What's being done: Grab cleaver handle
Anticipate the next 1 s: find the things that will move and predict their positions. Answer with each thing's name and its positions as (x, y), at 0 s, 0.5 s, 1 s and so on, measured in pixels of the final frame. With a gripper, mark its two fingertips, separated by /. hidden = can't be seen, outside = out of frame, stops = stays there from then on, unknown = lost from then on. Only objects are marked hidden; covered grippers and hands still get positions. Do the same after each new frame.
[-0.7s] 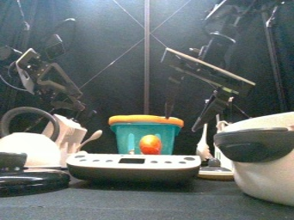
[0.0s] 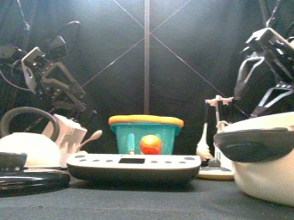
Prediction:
left gripper: (85, 94)/(86, 109) (89, 101)/(89, 116) (91, 106)/(90, 120)
right gripper: (236, 101)/(250, 120) (273, 119)/(283, 135) (283, 136)/(291, 149)

